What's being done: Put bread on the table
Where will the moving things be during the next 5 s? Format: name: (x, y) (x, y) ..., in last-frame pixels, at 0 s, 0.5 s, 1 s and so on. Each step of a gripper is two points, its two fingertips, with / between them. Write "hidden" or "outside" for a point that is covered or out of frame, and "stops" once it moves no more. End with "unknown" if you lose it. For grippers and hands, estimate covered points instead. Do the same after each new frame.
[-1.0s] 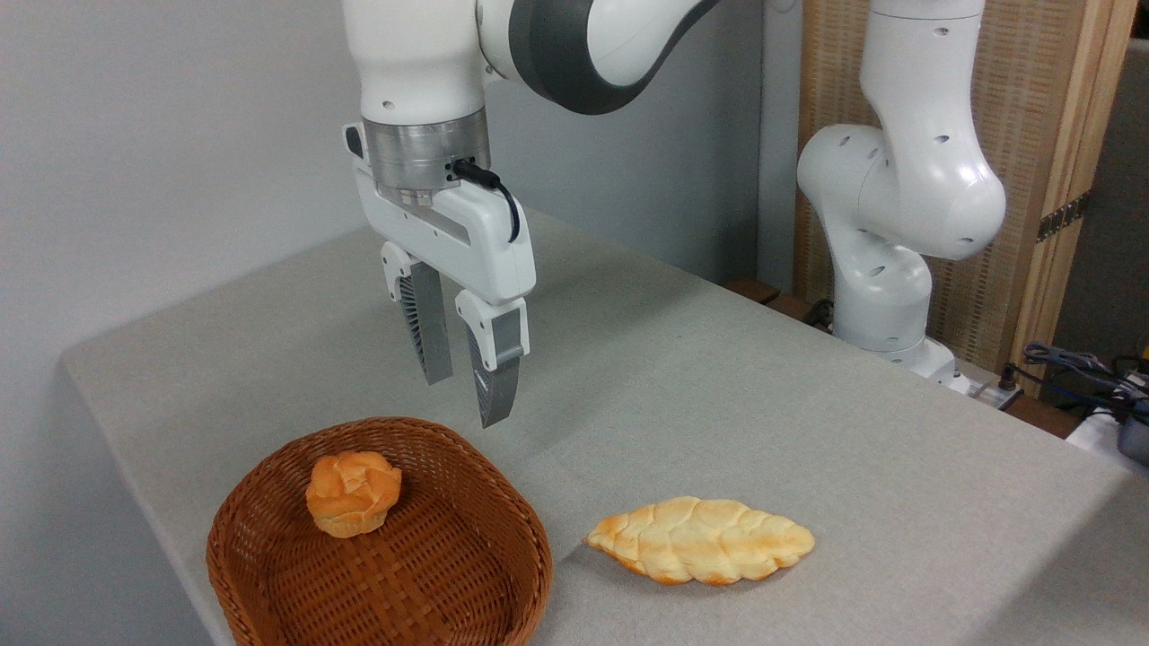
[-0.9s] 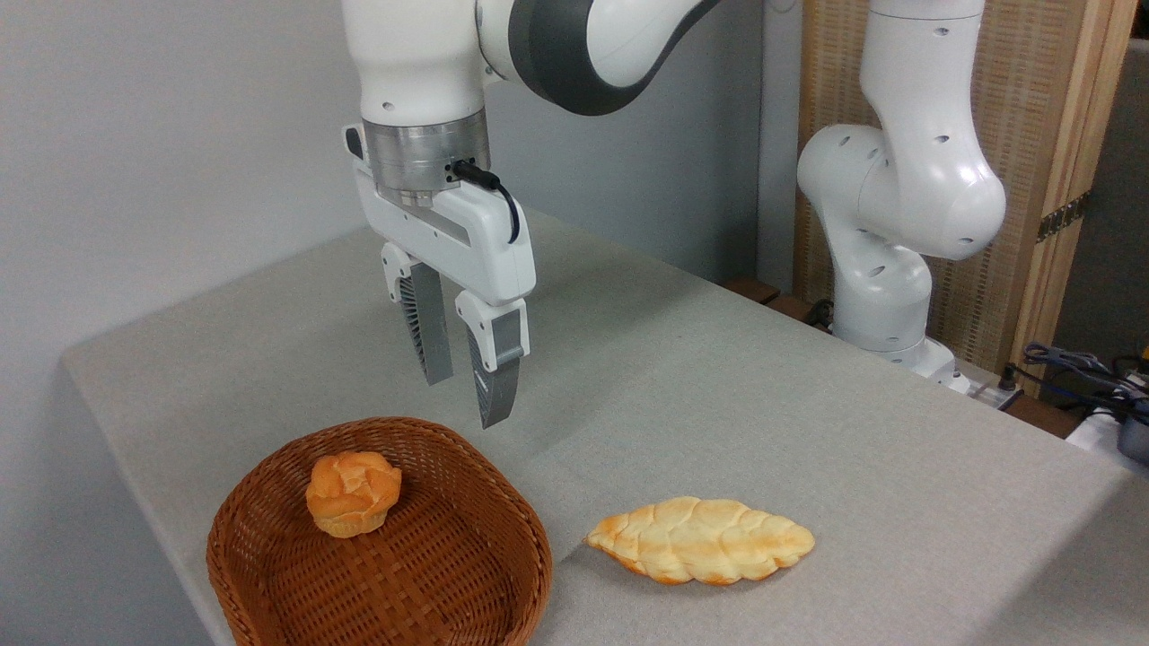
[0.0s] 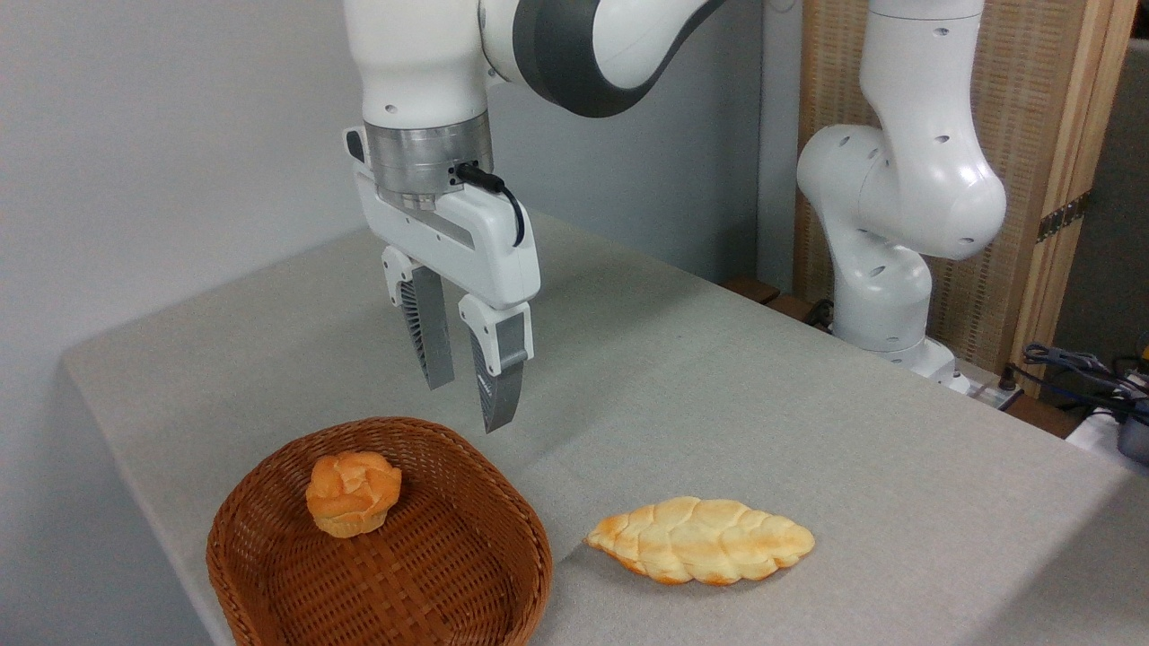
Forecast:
orange-topped muffin bread: (354, 493) (354, 493) (354, 493) (354, 493) (354, 493) (353, 493) (352, 493) (352, 496) (353, 498) (350, 502) (384, 443)
robot gripper: (442, 386)/(497, 429) (442, 386)/(497, 429) (442, 386)/(497, 429) (442, 386)/(497, 429) (406, 405)/(457, 452) (374, 432)/(420, 480) (350, 460)/(393, 509) (343, 477)/(381, 520) (347, 484)/(371, 511) (343, 479)/(361, 501) (375, 415)/(395, 436)

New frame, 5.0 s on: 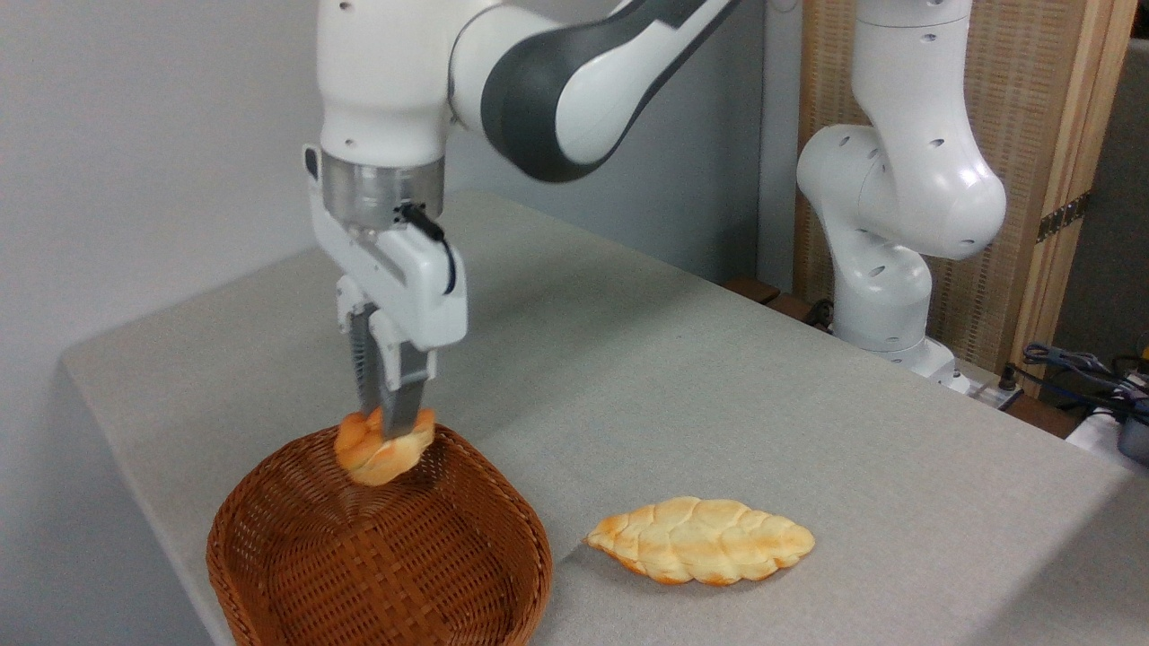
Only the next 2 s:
orange-topped muffin bread: (384, 443) (494, 377) (518, 404) (546, 427) (557, 436)
robot gripper: (375, 415)/(395, 436) (481, 355)/(505, 371) (505, 386)/(528, 402) (508, 389)/(542, 421) (480, 384)/(524, 430)

